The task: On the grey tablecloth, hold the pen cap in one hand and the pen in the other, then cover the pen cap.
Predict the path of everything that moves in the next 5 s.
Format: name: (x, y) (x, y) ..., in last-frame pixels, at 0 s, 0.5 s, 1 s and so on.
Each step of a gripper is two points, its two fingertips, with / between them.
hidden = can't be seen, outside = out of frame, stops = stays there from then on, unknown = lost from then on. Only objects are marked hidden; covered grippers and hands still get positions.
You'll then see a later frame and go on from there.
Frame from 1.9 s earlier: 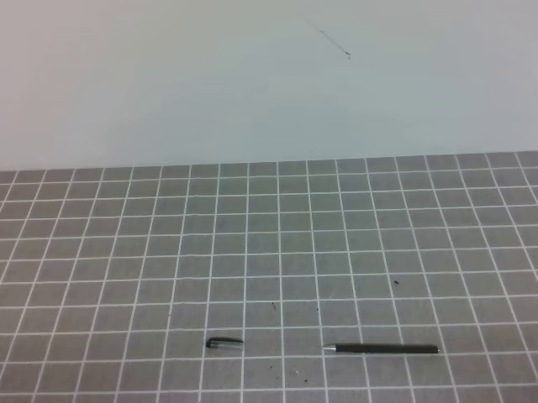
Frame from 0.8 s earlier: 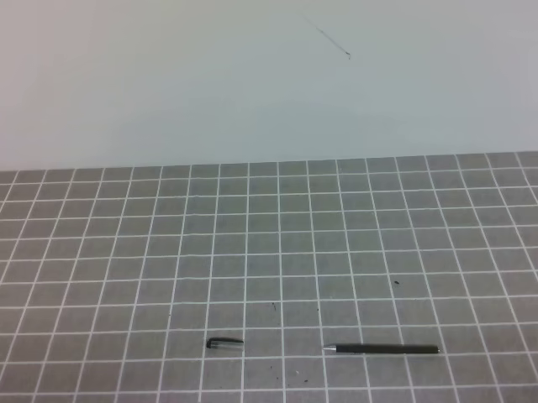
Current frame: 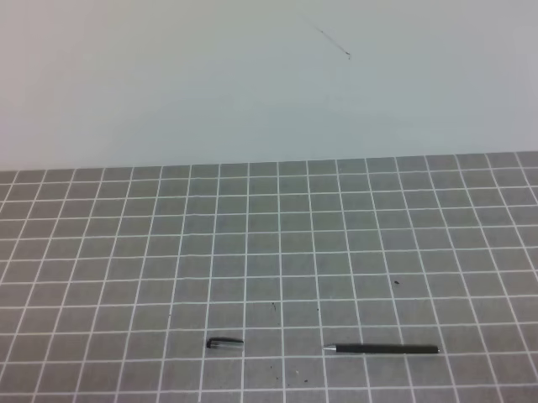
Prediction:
left gripper: outside outside outside outside (29, 361)/(27, 353) (55, 327)/(53, 318) (81, 294)/(79, 283) (123, 262)/(124, 251) (170, 311)/(181, 286) (208, 344)/(220, 315) (219, 358)/(231, 331)

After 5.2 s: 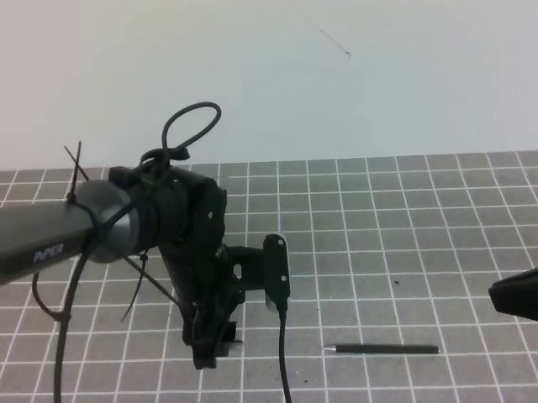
pen cap: (224, 343) (224, 343) hidden hidden hidden (232, 308) (232, 308) (233, 307) (235, 309) (235, 325) (238, 329)
black pen: (382, 348) (382, 348) (382, 348) (382, 348) (382, 348) (382, 348) (382, 348) (381, 345) (385, 334) (395, 293) (400, 259)
left gripper: (216, 360)/(230, 335) (221, 362)/(234, 337) (223, 364)/(233, 342) (225, 355)/(231, 340) (229, 338)/(233, 326) (232, 322)/(235, 311) (233, 319)/(235, 308) (234, 318)/(236, 307) (236, 320)/(238, 309) (236, 335)/(238, 325) (240, 339)/(241, 329)
right gripper: (493, 301)/(493, 287) (493, 301)/(493, 287) (493, 301)/(493, 288) (483, 310)/(481, 294) (460, 330)/(448, 309) (438, 350)/(416, 324) (422, 366)/(403, 342) (409, 359)/(398, 344) (405, 342)/(401, 332) (417, 301)/(414, 291) (425, 265)/(422, 254)

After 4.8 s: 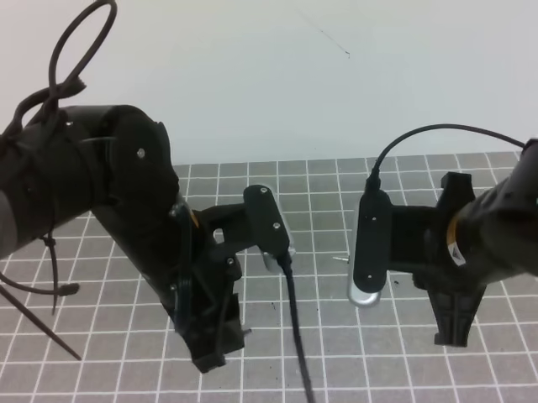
pen cap: (233, 338) (247, 317) (261, 296) (278, 283) (294, 282) (299, 280) (301, 281) (302, 281) (303, 281) (300, 281) (295, 280)
black pen: (402, 265) (398, 249) (393, 234) (382, 227) (370, 228) (372, 226) (370, 228) (369, 228) (368, 227) (360, 234) (351, 244)
left gripper: (234, 348)/(235, 337) (249, 327)/(249, 316) (263, 307)/(263, 296) (281, 294)/(280, 283) (298, 291)/(296, 280) (303, 290)/(301, 279) (306, 291)/(303, 280) (307, 291)/(304, 280) (309, 291)/(305, 280) (305, 292)/(301, 281) (299, 293)/(296, 281)
right gripper: (427, 274)/(424, 264) (423, 252)/(419, 241) (419, 230)/(415, 218) (407, 218)/(402, 206) (394, 218)/(389, 206) (397, 216)/(392, 203) (392, 219)/(387, 206) (388, 220)/(383, 207) (383, 221)/(378, 208) (370, 232)/(365, 220) (355, 246)/(350, 234)

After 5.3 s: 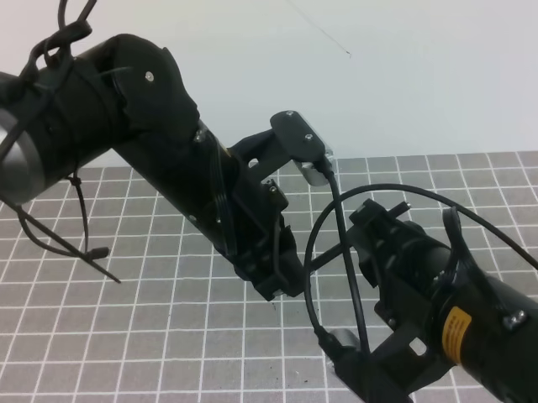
pen cap: (295, 276) (310, 263) (393, 232) (386, 282) (354, 302) (340, 305) stops
black pen: (353, 240) (367, 232) (424, 267) (406, 324) (376, 341) (365, 343) stops
left gripper: (299, 290)/(297, 278) (298, 289)/(290, 256) (276, 271)/(267, 230) (270, 273)/(261, 231) (269, 265)/(258, 226) (280, 241)/(259, 210) (323, 211)/(301, 192) (348, 197)/(330, 184) (127, 155)/(114, 141) outside outside
right gripper: (356, 243)/(351, 231) (388, 226)/(383, 214) (429, 279)/(433, 272) (403, 328)/(410, 323) (432, 305)/(449, 291) outside outside outside outside outside outside

